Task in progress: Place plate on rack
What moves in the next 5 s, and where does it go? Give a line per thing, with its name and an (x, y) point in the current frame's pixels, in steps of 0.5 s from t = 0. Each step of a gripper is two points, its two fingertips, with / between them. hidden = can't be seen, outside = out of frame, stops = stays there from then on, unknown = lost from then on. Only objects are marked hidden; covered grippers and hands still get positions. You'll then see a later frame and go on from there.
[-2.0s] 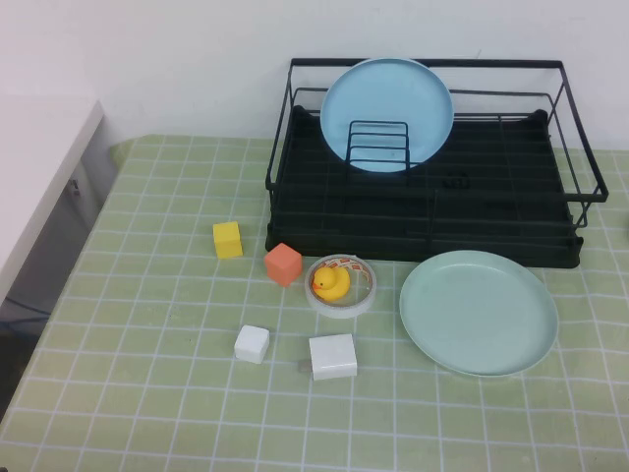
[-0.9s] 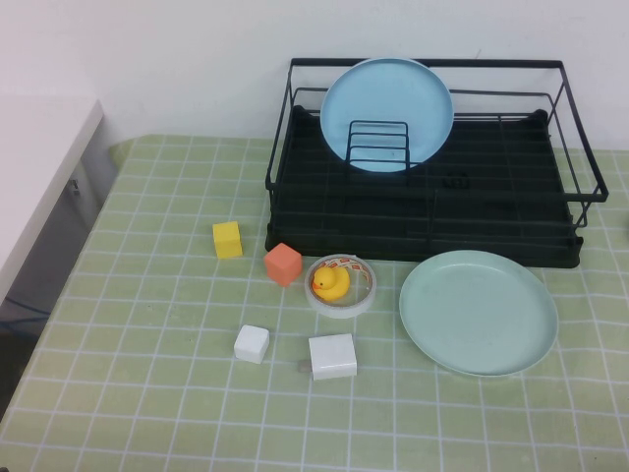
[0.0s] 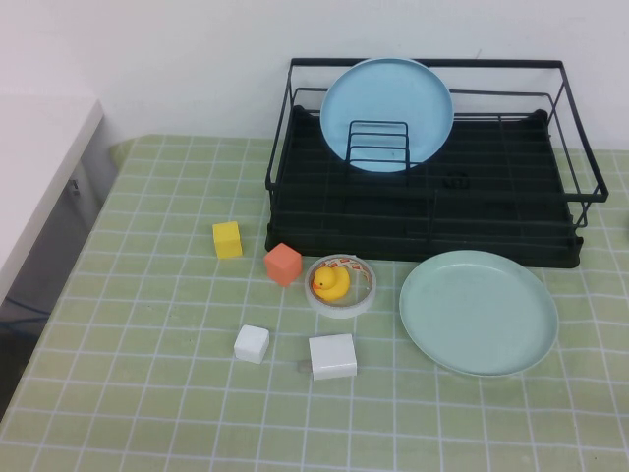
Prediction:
pale green plate: (479, 313) (479, 313) (479, 313) (479, 313) (479, 313) (479, 313) (479, 313) (431, 321) (384, 330) (268, 358) (256, 364)
robot's left gripper: outside outside outside (26, 427)/(26, 427) (43, 400)/(43, 400) (44, 399)/(44, 399) (45, 400)/(45, 400) (57, 411)/(57, 411) (131, 375)/(143, 344) (130, 382)/(158, 356) (183, 368)/(191, 368)
robot's right gripper: outside outside outside outside (577, 375)/(577, 375) (532, 317)/(549, 322) (530, 333)/(553, 340) (532, 336)/(533, 336) (492, 298)/(493, 298) (338, 305)/(339, 304) (321, 291)/(329, 279)

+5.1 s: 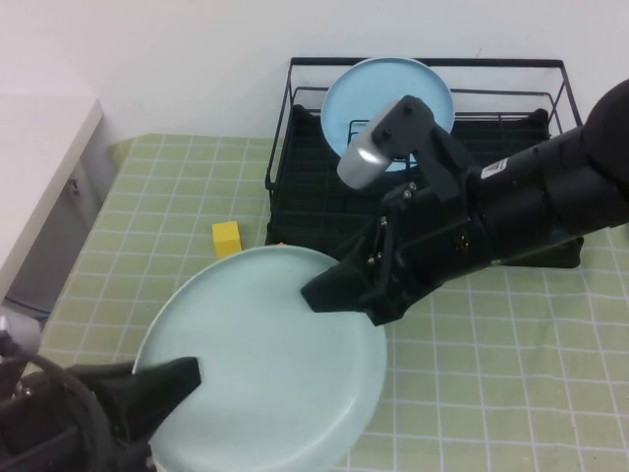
pale green plate: (259, 364) (237, 230) (304, 124) (350, 79) (359, 83) (355, 104) (372, 122) (385, 126) stops
robot's left gripper: (184, 365)/(193, 368) (142, 186)/(153, 196) (271, 64)/(277, 76) (324, 38)/(328, 47) (338, 49)/(342, 57) (343, 65)/(347, 73) (342, 51)/(361, 84) outside (108, 19)/(109, 19) outside outside
robot's right gripper: (309, 295)/(326, 270) (427, 175)/(443, 145) (551, 307)/(551, 307) (584, 325)/(584, 324) (605, 324)/(605, 324) (597, 312)/(598, 312) (589, 303)/(589, 302) outside outside outside outside

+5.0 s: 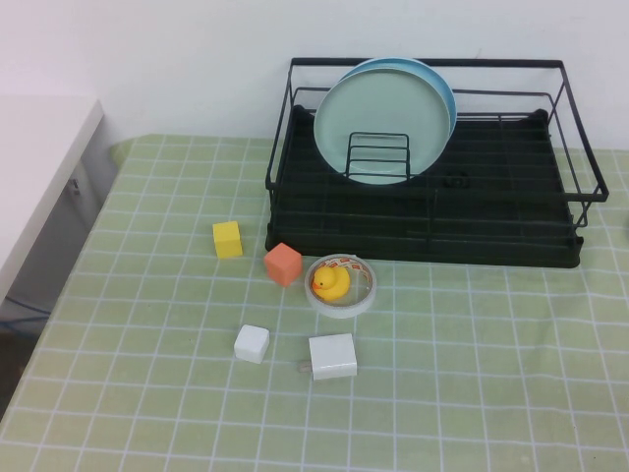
robot's left gripper: outside (11, 343)/(11, 343) (14, 327)/(14, 327) outside outside outside outside outside outside stops

